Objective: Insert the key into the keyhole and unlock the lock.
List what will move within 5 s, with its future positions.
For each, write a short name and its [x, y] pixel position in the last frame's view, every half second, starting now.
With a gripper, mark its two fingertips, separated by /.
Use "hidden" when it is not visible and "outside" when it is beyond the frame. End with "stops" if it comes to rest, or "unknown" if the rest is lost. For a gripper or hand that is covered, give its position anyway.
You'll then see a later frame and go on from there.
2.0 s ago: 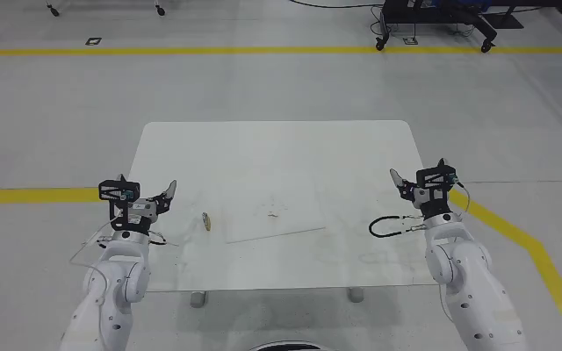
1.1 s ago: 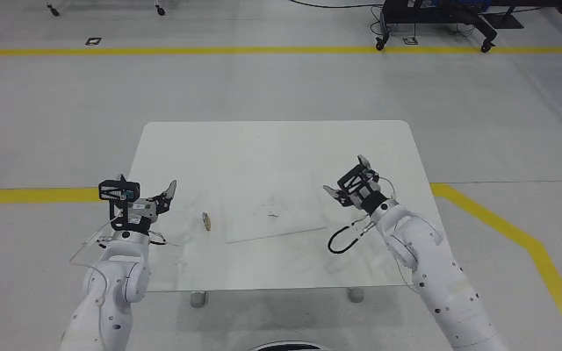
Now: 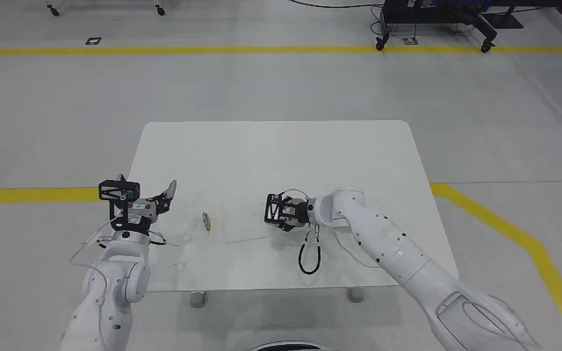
small metal key: hidden hidden [287, 193] [293, 192] [283, 181] [275, 181] [268, 182] [262, 183] stops
clear plastic sheet: [271, 211] [274, 204] [279, 201] stops
robot's left gripper: [123, 177]/[180, 184] [123, 177]/[180, 184] [123, 177]/[180, 184] [124, 177]/[181, 183] [217, 187]/[234, 198] [246, 187]/[259, 195] [261, 185]/[265, 187] [264, 188]/[264, 188] [260, 188]/[260, 188] [256, 182]/[256, 182] [260, 187]/[261, 187]
robot's right gripper: [267, 226]/[269, 205] [266, 208]/[266, 207] [283, 192]/[283, 191] [290, 188]/[290, 188] [282, 172]/[282, 172] [268, 171]/[268, 171] [260, 176]/[260, 176] stops

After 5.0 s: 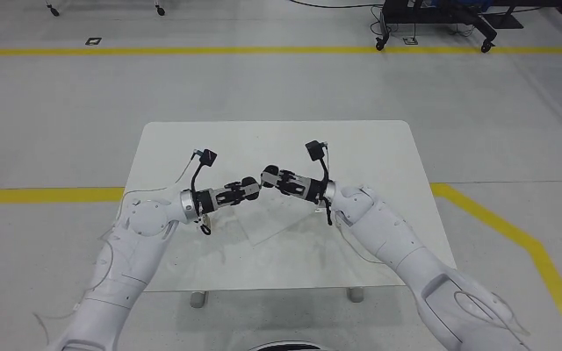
robot's left gripper: [260, 187]/[261, 187] [262, 186]/[264, 187] [259, 185]/[259, 185] [258, 187]/[262, 188] [262, 189]/[262, 189] [256, 184]/[256, 184] [255, 184]/[255, 184] [251, 181]/[251, 181] [230, 172]/[236, 173] [171, 196]/[212, 222] [193, 212]/[219, 226]

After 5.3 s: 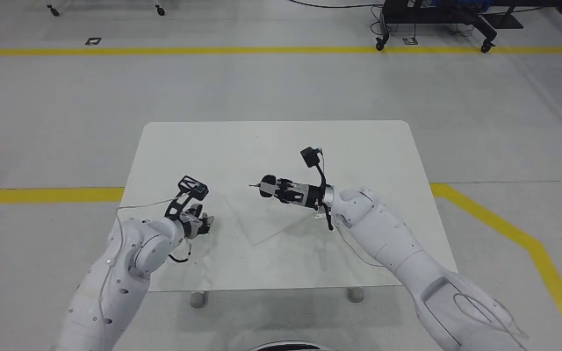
small metal key: [256, 185] [256, 185] [256, 185] [256, 185] [256, 185] [261, 180] [258, 172] [253, 164] [259, 161] [266, 160] [268, 159]
brass padlock: [206, 221] [210, 217] [224, 190] [225, 191] [219, 189] [223, 191] [233, 187] [242, 180] [238, 177] [231, 174] [236, 170]
robot's left gripper: [200, 212]/[216, 221] [210, 215]/[210, 216] [222, 188]/[223, 188] [224, 186]/[224, 186] [214, 187]/[214, 187] [219, 185]/[219, 184] [236, 181]/[235, 181] [241, 176]/[241, 176] [242, 173]/[242, 173] [242, 168]/[241, 168] [244, 155]/[244, 154]
robot's right gripper: [258, 185]/[258, 185] [258, 185]/[258, 185] [258, 185]/[258, 185] [258, 185]/[258, 185] [258, 185]/[258, 185] [258, 185]/[258, 185] [266, 154]/[266, 154] [256, 160]/[256, 160] [249, 170]/[249, 170] [269, 159]/[269, 159] [274, 154]/[274, 154]

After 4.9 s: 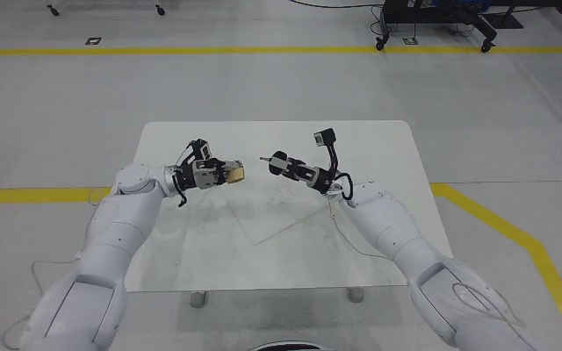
brass padlock: [234, 173] [246, 158] [259, 144] [260, 146] stops
robot's left gripper: [243, 167]/[243, 166] [264, 135]/[264, 134] [262, 137]/[262, 136] [261, 137]/[261, 137] [265, 140]/[264, 139] stops
robot's right gripper: [269, 159]/[269, 159] [289, 153]/[289, 153] [277, 156]/[277, 156] [277, 159]/[277, 159] [278, 158]/[278, 159] [277, 158]/[277, 158] [276, 158]/[276, 158] [276, 158]/[276, 158] [277, 155]/[277, 156] [273, 158]/[273, 159] [277, 154]/[277, 154]

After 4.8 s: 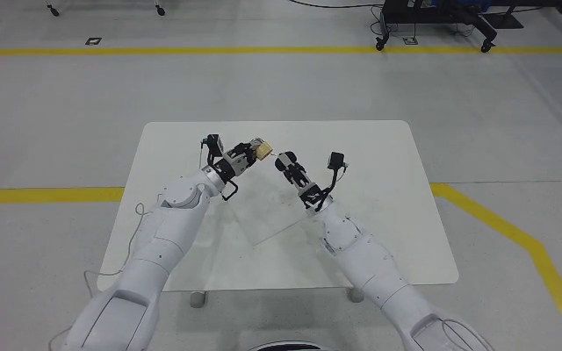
brass padlock: [262, 149] [262, 149] [263, 149] [263, 150] [263, 150] [264, 151] [264, 151] [265, 153] [266, 157] [267, 161] [267, 162]
robot's left gripper: [264, 141]/[264, 141] [265, 142]/[265, 142] [265, 142]/[265, 142] [265, 142]/[265, 142] [265, 142]/[265, 142] [268, 144]/[268, 144] [267, 144]/[267, 143] [266, 143]/[266, 142] [270, 153]/[270, 153] stops

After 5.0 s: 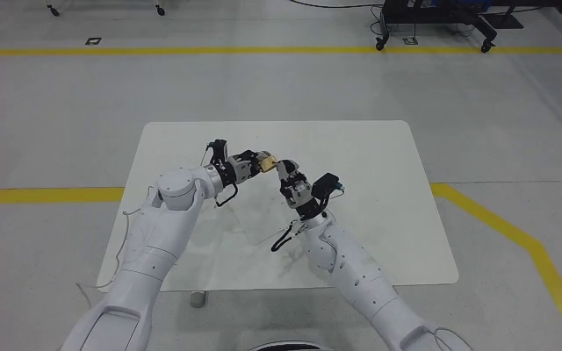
small metal key: [278, 162] [276, 162] [278, 161] [276, 167] [275, 169] [273, 168] [272, 171] [271, 174] [270, 179] [272, 184] [272, 188]
brass padlock: [267, 162] [264, 160] [263, 155] [261, 154] [261, 154] [263, 155] [263, 157] [265, 160] [266, 164] [268, 171] [267, 177]
robot's left gripper: [271, 156]/[271, 155] [268, 152]/[268, 152] [265, 148]/[265, 148] [261, 144]/[261, 144] [265, 146]/[265, 146] [266, 147]/[266, 147] [265, 150]/[265, 149] [267, 152]/[267, 152] [270, 158]/[270, 158] [270, 165]/[271, 165] [273, 170]/[273, 170]
robot's right gripper: [279, 161]/[279, 160] [276, 163]/[276, 163] [276, 166]/[277, 165] [279, 173]/[279, 173] [273, 173]/[273, 173] [272, 170]/[272, 170] [270, 175]/[270, 175] [269, 176]/[269, 177] [268, 181]/[268, 181] [269, 187]/[269, 187] [268, 190]/[268, 190]

